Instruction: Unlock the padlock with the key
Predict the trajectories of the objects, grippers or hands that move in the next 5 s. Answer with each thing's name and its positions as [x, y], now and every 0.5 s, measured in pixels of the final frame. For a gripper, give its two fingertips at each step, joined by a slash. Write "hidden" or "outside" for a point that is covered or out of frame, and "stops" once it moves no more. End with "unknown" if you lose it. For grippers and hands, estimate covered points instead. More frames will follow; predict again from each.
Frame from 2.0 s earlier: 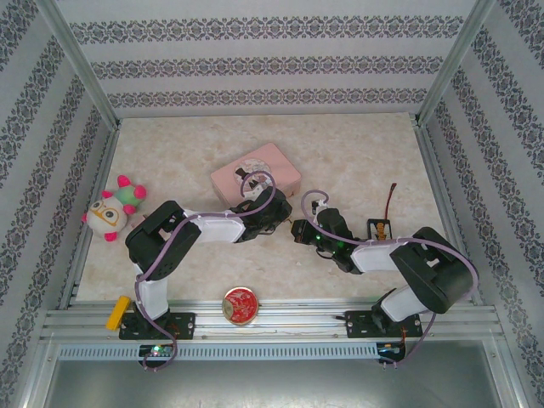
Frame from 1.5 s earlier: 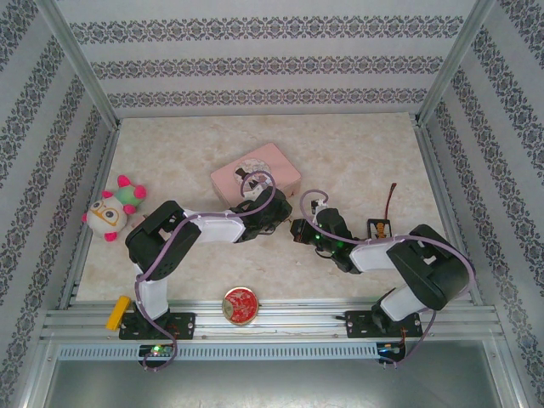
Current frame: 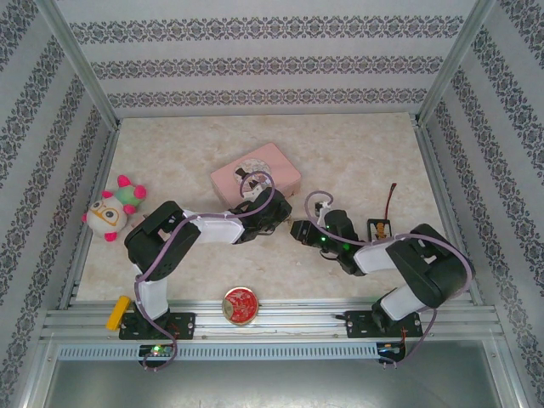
robot's right gripper: [291, 226]/[296, 227] [300, 225]/[304, 227] [294, 227]/[298, 228] [290, 220]/[294, 221] [290, 221]/[293, 222] [290, 222]/[290, 222] [288, 219]/[288, 219] [288, 218]/[288, 218] [287, 216]/[287, 216] [287, 216]/[287, 216] [289, 215]/[292, 217]

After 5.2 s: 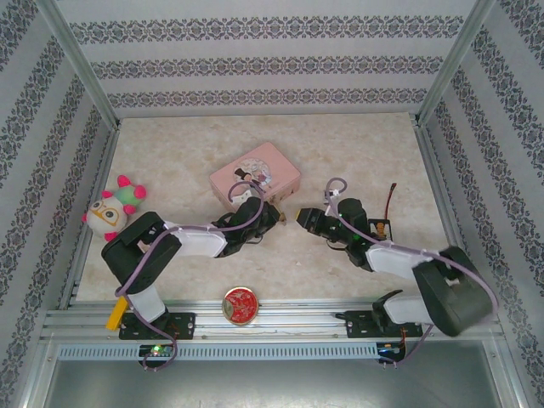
small metal key: [285, 223] [282, 231] [280, 234] [280, 234] [280, 234] hidden hidden hidden hidden hidden hidden
robot's left gripper: [276, 212]/[276, 212] [274, 220]/[274, 219] stops
robot's right gripper: [295, 214]/[298, 216] [308, 231]/[313, 231] [300, 237]/[310, 235] [296, 238]/[306, 235] [287, 240]/[294, 236] [275, 240]/[282, 234] [276, 235]/[283, 229] [276, 234]/[284, 228] [277, 233]/[281, 230] stops

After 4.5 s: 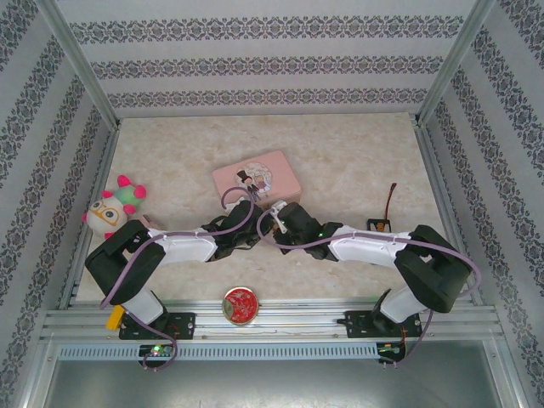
robot's left gripper: [271, 223]/[271, 223] [272, 223]/[272, 223] [272, 223]/[272, 223] [272, 223]/[272, 223] [272, 223]/[272, 223] [272, 223]/[272, 223] [271, 224]/[272, 224] [271, 224]/[272, 224] [271, 224]/[271, 224] [268, 228]/[276, 220] [262, 229]/[280, 212]

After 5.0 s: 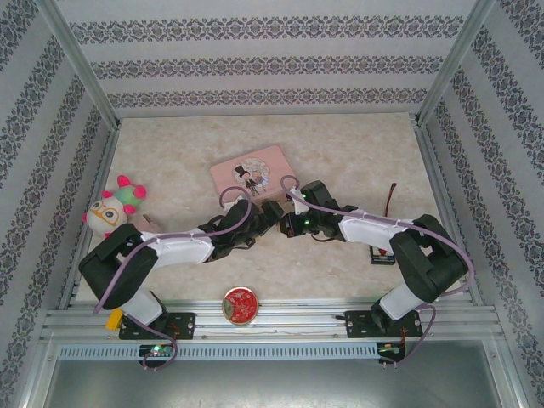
robot's left gripper: [262, 229]/[280, 212] [244, 219]/[265, 203] [209, 218]/[232, 201] [199, 221]/[222, 204] [195, 219]/[221, 204] [197, 217]/[224, 203] stops
robot's right gripper: [280, 226]/[280, 226] [282, 226]/[282, 226] [284, 227]/[285, 227] [284, 228]/[288, 228] [285, 221]/[295, 221] [279, 217]/[292, 216] [276, 220]/[290, 219] [274, 219]/[284, 218] stops

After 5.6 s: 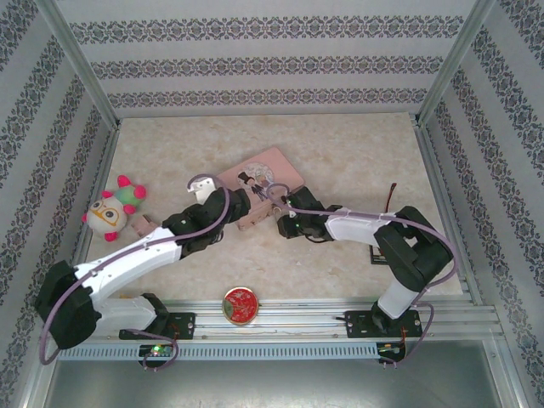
robot's left gripper: [211, 208]/[240, 197] [227, 209]/[257, 201] [221, 221]/[249, 210] stops

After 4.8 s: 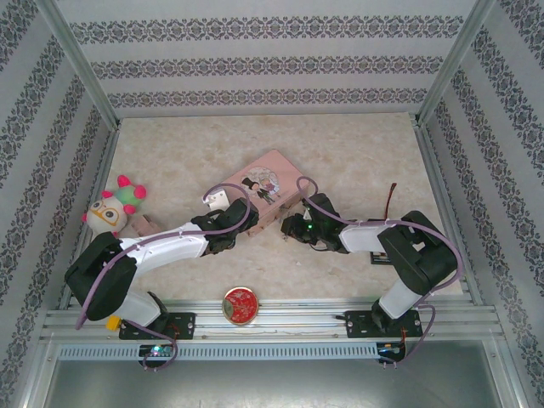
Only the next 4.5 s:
brass padlock: [286, 219] [286, 218] [286, 217] [287, 215] [289, 213] [290, 212] stops
small metal key: [285, 238] [283, 236] [283, 234] [284, 231] [285, 228] [285, 226] [288, 223] stops
robot's left gripper: [219, 223]/[246, 211] [218, 223]/[246, 211] [218, 223]/[246, 211] [218, 222]/[245, 210] [219, 223]/[246, 211] [220, 222]/[247, 210] [222, 212]/[251, 202] [223, 217]/[251, 206] stops
robot's right gripper: [283, 227]/[287, 229] [282, 226]/[286, 228] [282, 224]/[285, 227] [283, 220]/[286, 223] [285, 218]/[288, 221] [286, 216]/[288, 219] [290, 211]/[292, 215] [290, 211]/[293, 214] [291, 213]/[293, 216] [292, 215]/[294, 219]

